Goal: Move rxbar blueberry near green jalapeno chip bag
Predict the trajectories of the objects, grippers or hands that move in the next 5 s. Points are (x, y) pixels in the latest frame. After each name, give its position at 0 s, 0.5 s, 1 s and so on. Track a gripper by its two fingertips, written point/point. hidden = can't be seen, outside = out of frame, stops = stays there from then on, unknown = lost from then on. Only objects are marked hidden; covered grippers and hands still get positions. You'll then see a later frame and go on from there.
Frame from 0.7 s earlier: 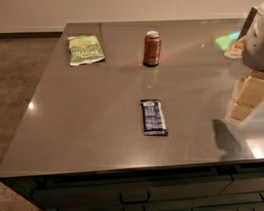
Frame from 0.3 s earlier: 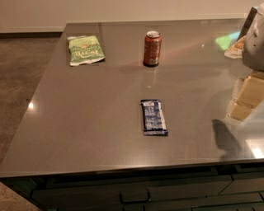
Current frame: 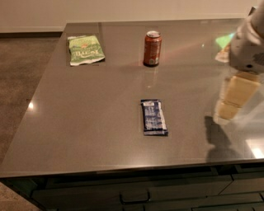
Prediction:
blue rxbar blueberry bar: (154, 117) (154, 117) (154, 117) (154, 117) (154, 117) (154, 117) (154, 117) (155, 117) (157, 116) (154, 111) (146, 98)
robot gripper with beige fingers: (220, 122)/(217, 59) (187, 118)/(199, 64) (163, 116)/(191, 70) (145, 116)/(187, 79) (138, 118)/(185, 88) (133, 121)/(183, 94) (130, 125)/(181, 101) (137, 126)/(173, 108) (146, 122)/(168, 111) (146, 118)/(163, 109) (140, 105)/(156, 96)

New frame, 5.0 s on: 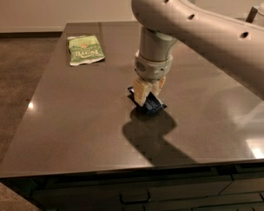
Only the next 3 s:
blue rxbar blueberry bar: (146, 98) (136, 85) (124, 77) (111, 70) (105, 67) (101, 64) (97, 62)
robot gripper with beige fingers: (140, 105)/(156, 96) (130, 92)/(144, 83) (119, 83)/(132, 74) (106, 77)/(119, 68) (100, 73)/(112, 64) (96, 70)/(108, 62) (92, 68)/(104, 60)

